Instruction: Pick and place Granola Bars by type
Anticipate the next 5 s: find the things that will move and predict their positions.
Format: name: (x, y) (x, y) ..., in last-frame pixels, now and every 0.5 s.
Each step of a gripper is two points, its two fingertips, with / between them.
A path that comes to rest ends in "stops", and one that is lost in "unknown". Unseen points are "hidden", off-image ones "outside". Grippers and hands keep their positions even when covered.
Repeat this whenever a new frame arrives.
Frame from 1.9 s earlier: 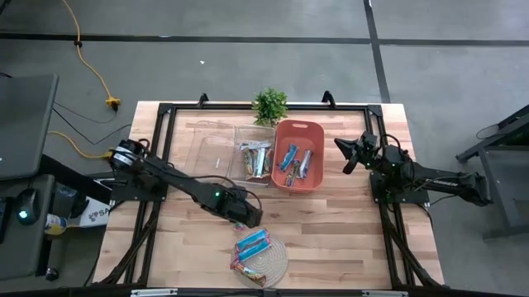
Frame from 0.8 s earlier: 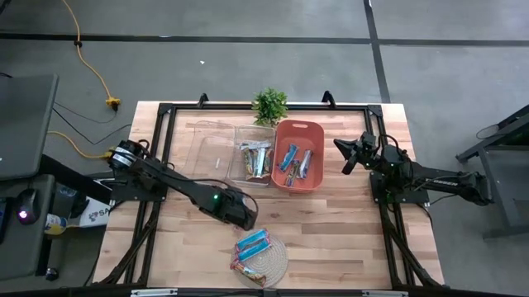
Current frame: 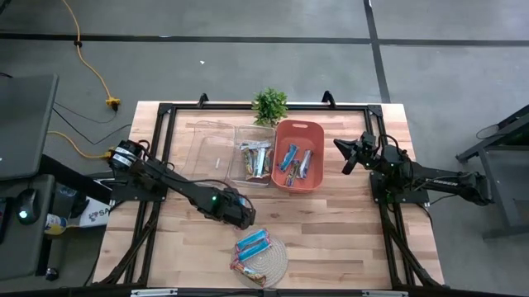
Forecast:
blue granola bar: (241, 214) (241, 214) (241, 214) hidden hidden hidden hidden hidden (272, 189) (221, 150) (180, 117)
robot's left gripper: (232, 215)/(247, 218) (234, 218)/(245, 221) (236, 220)/(247, 222) (236, 220)/(247, 222) (237, 220)/(244, 221) (239, 220)/(242, 221) (258, 222)/(261, 224) (283, 221)/(285, 225) (270, 192)/(271, 196) (224, 159)/(225, 164) (182, 118)/(185, 120)

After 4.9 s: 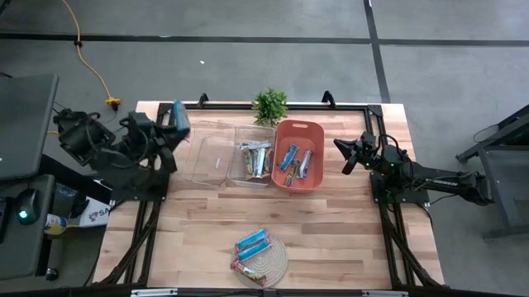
blue granola bar: (180, 118) (180, 113) hidden hidden hidden (220, 168) stops
robot's left gripper: (186, 122)/(189, 125) (182, 122)/(185, 123) (206, 147)/(209, 148) (211, 157)/(215, 158) (215, 162)/(219, 163) (213, 155)/(223, 159) (226, 160)/(227, 167) (227, 208)/(225, 220) (241, 237)/(237, 250) (247, 241)/(242, 254) (245, 254)/(239, 266)

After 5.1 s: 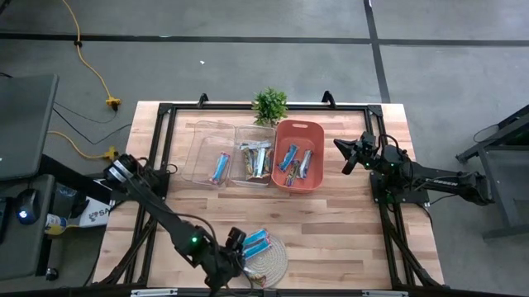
robot's left gripper: (245, 255)/(239, 267) (250, 265)/(242, 276) (252, 272)/(244, 283) (257, 265)/(246, 282) (257, 264)/(246, 280) (254, 268)/(246, 279) (253, 266)/(246, 275) (253, 265)/(246, 274) (253, 264)/(247, 274) (254, 265)/(248, 273) (251, 270)/(249, 273)

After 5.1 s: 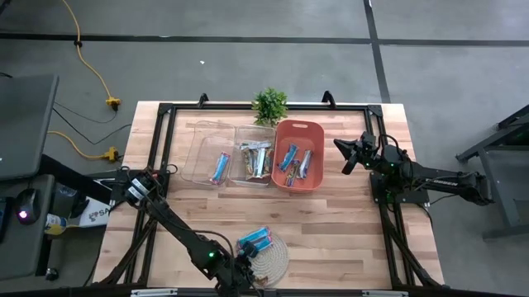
brown granola bar: (251, 275) (280, 258) (288, 199) (292, 129) (211, 74) (207, 96) (213, 139) (212, 150) (210, 160) hidden hidden
robot's left gripper: (253, 271)/(251, 273) (278, 252)/(277, 255) (303, 217)/(303, 221) (285, 126)/(288, 129) (207, 78)/(211, 80) (201, 98)/(204, 99) (211, 139)/(214, 140) (214, 155)/(217, 156) (209, 159)/(213, 160) (213, 150)/(221, 154) (238, 149)/(239, 156)

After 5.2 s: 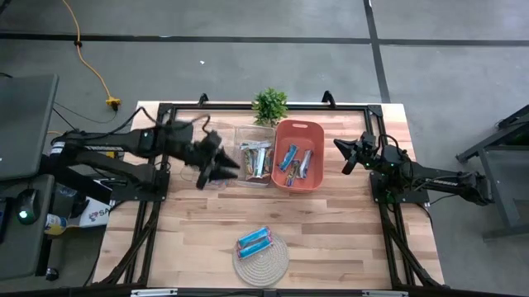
blue granola bar: (255, 247) (255, 247) (255, 247) (255, 247) (255, 247) (255, 247) (255, 247) (255, 247) (255, 248) hidden (293, 256)
robot's left gripper: (240, 166)/(238, 175) (236, 200)/(234, 211) (248, 224)/(248, 236) (251, 233)/(253, 245) (249, 238)/(252, 249) (248, 240)/(251, 251) (249, 244)/(252, 255) (250, 246)/(253, 257) (250, 247)/(252, 257) (250, 251)/(251, 256) (276, 256)/(275, 262)

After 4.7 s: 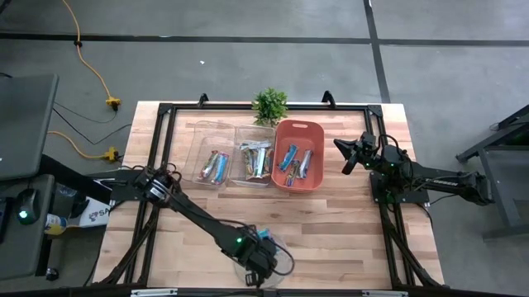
blue granola bar: hidden (293, 256) (299, 219) (265, 181) (230, 143) (203, 116) (207, 133) (210, 150) (213, 163) stops
robot's left gripper: (258, 254)/(259, 259) (287, 252)/(287, 258) (293, 217)/(293, 224) (245, 152)/(247, 159) (206, 111)/(210, 114) (197, 126)/(201, 128) (208, 152)/(211, 154) (208, 162)/(212, 164) (208, 160)/(217, 164) (221, 138)/(229, 143) (241, 141)/(240, 149)

